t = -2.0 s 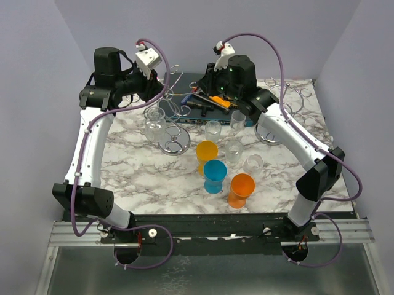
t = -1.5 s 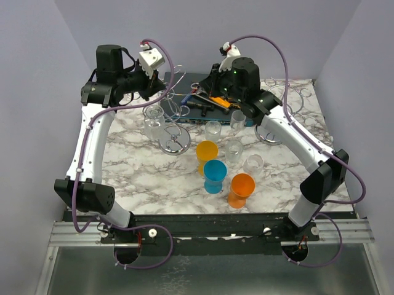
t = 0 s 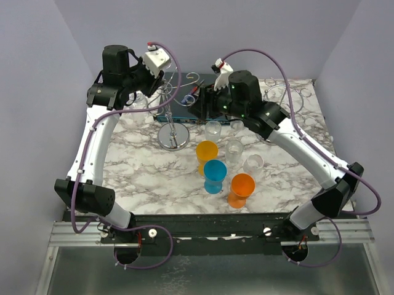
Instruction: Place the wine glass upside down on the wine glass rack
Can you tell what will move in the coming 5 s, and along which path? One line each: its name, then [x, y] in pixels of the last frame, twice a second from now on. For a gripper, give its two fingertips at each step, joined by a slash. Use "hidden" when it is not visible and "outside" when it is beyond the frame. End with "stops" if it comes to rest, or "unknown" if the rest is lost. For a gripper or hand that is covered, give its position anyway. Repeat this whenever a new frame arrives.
yellow wine glass: [207, 157] [207, 157] [207, 157] [206, 157] [208, 147] [216, 122] [215, 106] [201, 95] [190, 104] [181, 119] [176, 127]
robot's left gripper: [160, 78]/[164, 82] [155, 70]/[171, 85] [146, 62]/[168, 79] [143, 72]/[165, 87] [143, 75]/[165, 89] [145, 80]/[167, 94] [154, 89]/[172, 104] [159, 92]/[175, 104] [166, 94]/[166, 94] [155, 93]/[155, 93] [157, 103]/[158, 104]
robot's right gripper: [189, 109]/[200, 106] [197, 104]/[212, 100] [208, 137]/[225, 133] [212, 151]/[221, 149] [215, 138]/[216, 138] [230, 114]/[231, 114] [234, 93]/[235, 93] [221, 85]/[221, 85] [206, 99]/[213, 93] [210, 144]/[217, 125] [195, 142]/[199, 126]

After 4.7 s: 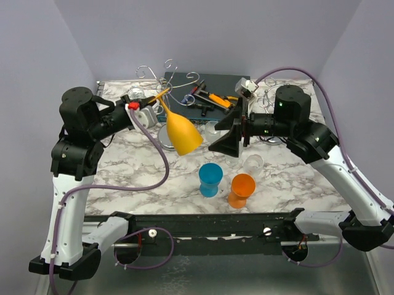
yellow wine glass: [179, 125] [175, 128] [174, 129] [165, 134] [165, 132] [168, 152] [170, 168] [170, 168] [171, 166] [173, 162] [174, 165]
robot's left gripper: [156, 99]/[156, 99] [157, 102]/[157, 102] [158, 100]/[158, 101] [155, 90]/[163, 117] [158, 102]/[161, 110] [159, 108]/[160, 111] [149, 142]/[156, 150] [144, 159]/[153, 165] [138, 159]/[151, 167] [144, 154]/[156, 162] [152, 154]/[156, 157]
robot's right gripper: [209, 146]/[215, 127] [189, 146]/[193, 131] [174, 152]/[176, 136] [174, 149]/[178, 134] [172, 150]/[179, 134] [171, 151]/[178, 135] [178, 162]/[189, 148] [176, 161]/[188, 146] [176, 162]/[187, 146] [175, 163]/[186, 148] [175, 163]/[185, 150]

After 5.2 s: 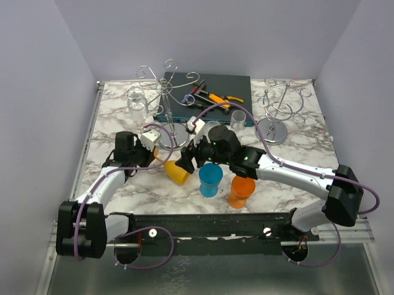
yellow wine glass: [173, 168] [170, 167] [163, 158] [165, 146] [167, 141] [169, 133] [174, 120] [170, 117] [165, 114] stops
robot's left gripper: [153, 157]/[154, 157] [150, 148]/[151, 149] [147, 141]/[148, 142] [153, 127]/[153, 128] [155, 125]/[156, 127] [153, 115]/[160, 138] [140, 91]/[152, 118] [124, 74]/[147, 100] [120, 77]/[144, 100] stops
robot's right gripper: [175, 164]/[185, 150] [172, 164]/[184, 146] [170, 170]/[176, 149] [164, 168]/[169, 146] [162, 166]/[167, 146] [161, 157]/[168, 140] [165, 141]/[176, 128] [162, 137]/[173, 126] [157, 133]/[167, 123] stops

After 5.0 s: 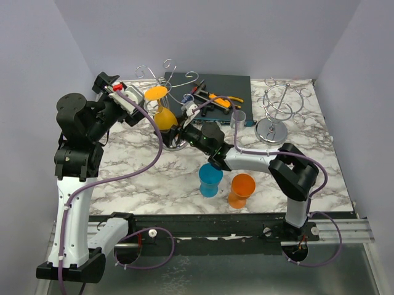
yellow wine glass: [163, 112] [166, 116] [165, 117] [161, 117] [158, 119] [159, 121] stops
robot's left gripper: [119, 77]/[143, 99] [119, 78]/[143, 100] [119, 79]/[143, 102] [119, 81]/[143, 103] [119, 81]/[143, 103] [120, 80]/[143, 103] [120, 80]/[144, 102] [118, 72]/[143, 92] [118, 65]/[144, 81] [134, 64]/[157, 79] [160, 73]/[179, 87]
robot's right gripper: [154, 132]/[165, 121] [158, 136]/[171, 127] [155, 137]/[168, 128] [150, 136]/[162, 126] [148, 140]/[159, 129] [150, 143]/[160, 130] [152, 145]/[163, 131] [161, 147]/[175, 131] [162, 133]/[177, 117] [183, 79]/[203, 70] [193, 64]/[210, 60]

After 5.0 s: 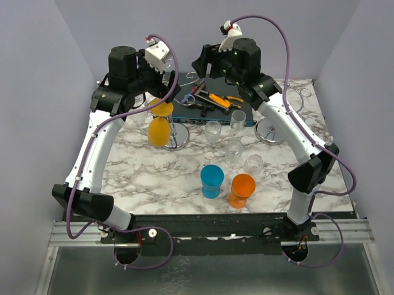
yellow wine glass: [159, 123] [159, 122] [159, 123] [159, 124] [155, 125] [150, 125] [156, 131] stops
robot's left gripper: [160, 73]/[179, 87] [155, 73]/[174, 83] [157, 75]/[172, 82] [157, 76]/[169, 82] [156, 77]/[167, 83] [157, 73]/[169, 79] [146, 61]/[168, 71] [150, 84]/[169, 90] [156, 86]/[168, 90] [157, 87]/[168, 90] [164, 75]/[169, 76]
robot's right gripper: [193, 63]/[210, 60] [192, 71]/[204, 70] [193, 75]/[196, 74] [193, 75]/[194, 75] [189, 78]/[190, 78] [190, 79]/[191, 79] [192, 79]/[193, 79] stops

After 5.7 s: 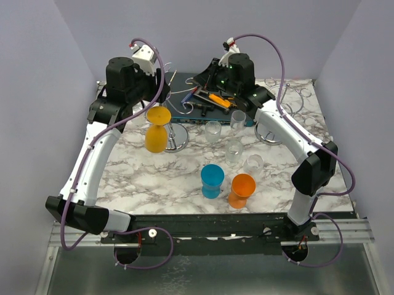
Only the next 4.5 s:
yellow wine glass: [157, 130] [156, 127] [156, 123] [148, 121] [131, 109] [128, 113] [128, 115] [130, 111] stops
chrome rack with curled arms: [168, 108] [169, 108] [171, 108] [169, 109] [162, 111] stops
robot's left gripper: [156, 84]/[169, 88] [160, 86]/[168, 88] [161, 83]/[170, 85] [159, 82]/[167, 85] [161, 81]/[162, 81] [160, 82]/[160, 83] [155, 82]/[156, 82] [149, 79]/[160, 83] [139, 71]/[164, 78] [135, 68]/[162, 76]
robot's right gripper: [194, 81]/[194, 81] [195, 80]/[195, 80] [198, 83]/[198, 83] [196, 89]/[197, 89] [181, 115]/[181, 115] [179, 115]/[184, 115] [190, 107]/[199, 107] [188, 101]/[199, 102] [200, 125]/[212, 125] [204, 132]/[216, 129]

